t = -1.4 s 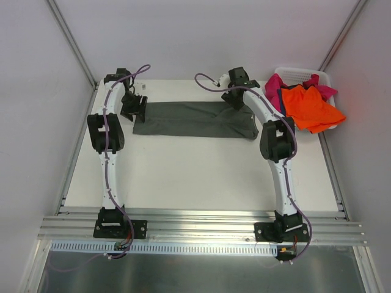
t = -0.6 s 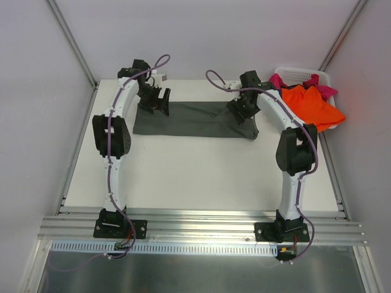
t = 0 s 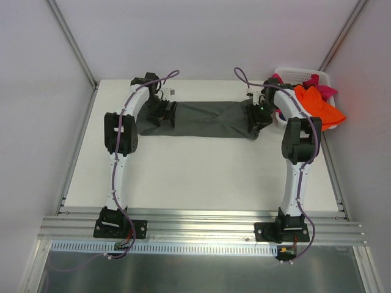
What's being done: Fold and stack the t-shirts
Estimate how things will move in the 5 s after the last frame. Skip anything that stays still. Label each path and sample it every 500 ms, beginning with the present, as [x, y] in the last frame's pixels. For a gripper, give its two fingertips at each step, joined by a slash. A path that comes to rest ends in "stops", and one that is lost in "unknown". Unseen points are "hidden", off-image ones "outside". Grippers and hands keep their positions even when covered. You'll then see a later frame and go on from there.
dark grey t-shirt: [195, 120] [195, 120] [195, 120] [195, 120] [195, 121] [195, 121] [195, 121] [195, 122] [195, 133] [195, 140] [195, 140]
robot's left gripper: [159, 126]/[174, 127] [158, 126]/[173, 128] [158, 126]/[173, 128] [153, 127]/[168, 130] [148, 125]/[164, 128] [145, 120]/[162, 124] [142, 104]/[159, 107] [151, 114]/[166, 116] [146, 136]/[162, 137] [149, 148]/[166, 151] [142, 123]/[159, 126]
robot's right gripper: [249, 132]/[257, 130] [247, 131]/[254, 130] [250, 133]/[253, 134] [253, 131]/[253, 131] [252, 129]/[252, 129] [249, 125]/[261, 125] [230, 103]/[241, 106] [221, 119]/[232, 123] [222, 125]/[232, 130] [227, 132]/[237, 136] [227, 129]/[238, 133]

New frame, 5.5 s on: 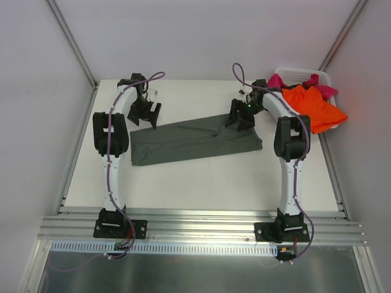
dark grey t-shirt: [195, 140] [195, 138] [195, 136] [195, 137] [195, 137] [195, 134] [195, 131] [195, 130] [195, 130] [194, 130] [196, 135]
robot's left gripper: [139, 125]/[155, 128] [135, 140]/[151, 142] [141, 151]/[157, 156] [130, 128]/[147, 131] [137, 134]/[153, 135] [138, 150]/[154, 150] [142, 168]/[158, 170] [142, 160]/[158, 163] [154, 142]/[169, 145] [159, 150]/[173, 154] [162, 164]/[176, 166]
robot's right gripper: [226, 126]/[237, 130] [222, 114]/[233, 118] [219, 98]/[228, 102] [226, 93]/[236, 98] [227, 125]/[238, 132] [226, 121]/[237, 127] [224, 112]/[234, 117] [223, 114]/[233, 119] [223, 102]/[233, 108] [221, 105]/[230, 111] [217, 101]/[226, 108]

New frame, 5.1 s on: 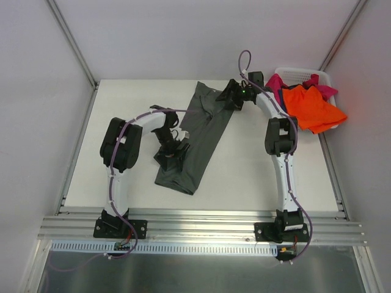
dark grey t-shirt: [197, 137] [201, 141] [202, 142] [203, 142] [203, 142] [203, 142] [203, 142] [203, 143] [205, 142] stops
robot's left gripper: [167, 170]/[181, 171] [180, 180]/[194, 184] [183, 182]/[198, 188] [175, 139]/[192, 149] [157, 165]/[172, 167] [157, 178]/[171, 179] [159, 179]/[174, 179] [158, 182]/[173, 181] [168, 185]/[181, 185] [177, 191]/[189, 190] [184, 201]/[194, 202]
robot's right gripper: [216, 101]/[225, 108] [213, 99]/[221, 107] [209, 100]/[217, 107] [222, 100]/[237, 101] [223, 162]/[235, 164] [218, 192]/[226, 195] [206, 188]/[214, 192] [211, 201]/[211, 201] [221, 194]/[221, 194] [222, 190]/[222, 190] [221, 188]/[221, 188]

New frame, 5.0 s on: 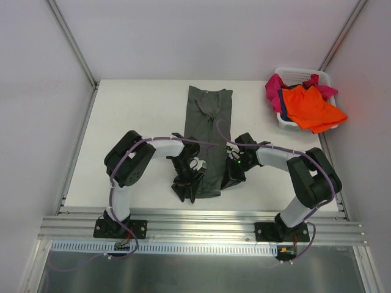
dark grey t-shirt: [207, 142] [207, 142] [207, 141] [208, 137] [208, 131] [209, 125] [209, 122] [208, 120] stops
robot's left gripper: [184, 201]/[194, 202] [179, 196]/[188, 196] [184, 193]/[185, 193] [183, 184]/[183, 184] [187, 165]/[188, 166] [190, 149]/[191, 149] [190, 128]/[191, 128] [188, 124]/[189, 124] [179, 117]/[194, 122] [163, 100]/[183, 105] [150, 109]/[170, 112]
robot's right gripper: [221, 188]/[221, 188] [221, 187]/[221, 187] [221, 186]/[221, 186] [221, 179]/[221, 179] [221, 171]/[221, 171] [224, 146]/[224, 146] [227, 131]/[227, 131] [224, 128]/[224, 128] [220, 122]/[229, 125] [219, 117]/[229, 118] [202, 126]/[210, 128]

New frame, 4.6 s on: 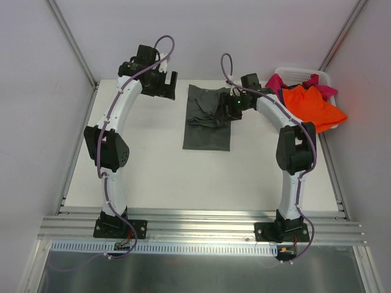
robot's left gripper: [155, 96]/[175, 99] [149, 110]/[169, 114] [147, 112]/[167, 116] [151, 107]/[171, 110] [152, 107]/[171, 111] [152, 107]/[171, 111] [152, 110]/[171, 113] [158, 116]/[176, 118] [170, 144]/[183, 140] [180, 147]/[191, 143] [182, 148]/[191, 144]
robot's right gripper: [213, 120]/[222, 121] [202, 125]/[210, 128] [208, 93]/[217, 94] [207, 107]/[216, 109] [204, 120]/[212, 122] [204, 121]/[213, 123] [217, 94]/[227, 94] [218, 112]/[228, 113] [227, 142]/[235, 148] [225, 145]/[231, 150] [223, 148]/[226, 151]

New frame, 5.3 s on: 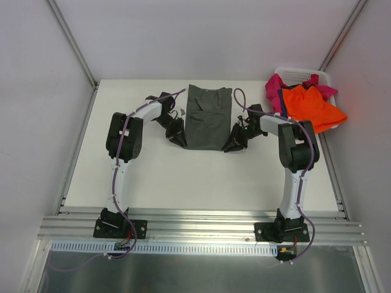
dark grey t-shirt: [208, 118] [210, 118] [211, 119] [211, 121] [210, 120] [210, 117] [211, 113] [214, 109] stops
robot's left gripper: [185, 147]/[188, 146] [185, 145]/[186, 145] [183, 132]/[183, 132] [184, 125]/[185, 125] [187, 113]/[188, 113] [188, 101]/[189, 101] [190, 96]/[191, 97] [178, 90]/[194, 95] [177, 90]/[192, 90] [177, 108]/[189, 102] [180, 120]/[191, 112]
robot's right gripper: [223, 149]/[224, 151] [225, 148]/[225, 148] [227, 141]/[227, 142] [228, 135]/[229, 136] [230, 119]/[230, 119] [228, 108]/[229, 108] [230, 108]/[230, 108] [235, 98]/[247, 102] [213, 94]/[224, 97] [210, 105]/[220, 110] [208, 96]/[218, 100]

